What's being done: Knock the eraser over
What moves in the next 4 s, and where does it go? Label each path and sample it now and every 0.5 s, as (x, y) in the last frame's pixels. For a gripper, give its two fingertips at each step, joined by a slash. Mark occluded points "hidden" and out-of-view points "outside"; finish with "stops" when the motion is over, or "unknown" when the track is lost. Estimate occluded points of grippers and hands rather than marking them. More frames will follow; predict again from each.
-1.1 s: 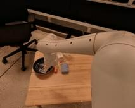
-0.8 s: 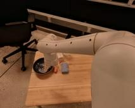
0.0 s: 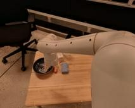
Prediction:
robot's right gripper: (47, 71)/(60, 69) (47, 71)/(60, 69) (47, 71)/(60, 69) (49, 66)/(60, 65) (51, 65)/(60, 64) (53, 62)/(62, 62) (55, 57)/(62, 57) (50, 58)/(57, 58) (50, 52)/(57, 50)

